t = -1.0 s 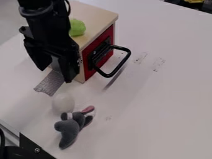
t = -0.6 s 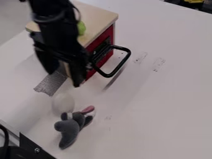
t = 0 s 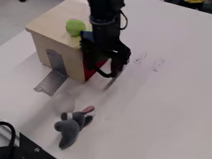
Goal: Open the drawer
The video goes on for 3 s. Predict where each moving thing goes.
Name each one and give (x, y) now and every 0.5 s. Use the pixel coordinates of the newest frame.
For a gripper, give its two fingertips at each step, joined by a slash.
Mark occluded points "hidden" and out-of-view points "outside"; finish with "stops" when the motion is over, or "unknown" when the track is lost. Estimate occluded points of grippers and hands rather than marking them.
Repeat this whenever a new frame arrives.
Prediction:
red-fronted wooden drawer: (85, 47) (85, 47) (85, 47) (100, 54) (109, 58) (117, 61) (123, 64)
black robot gripper: (90, 70)/(114, 77) (110, 66)/(131, 76) (117, 69)/(129, 75) (135, 75)/(143, 78) (147, 65)/(161, 71) (158, 55)/(178, 64) (165, 49)/(189, 59)

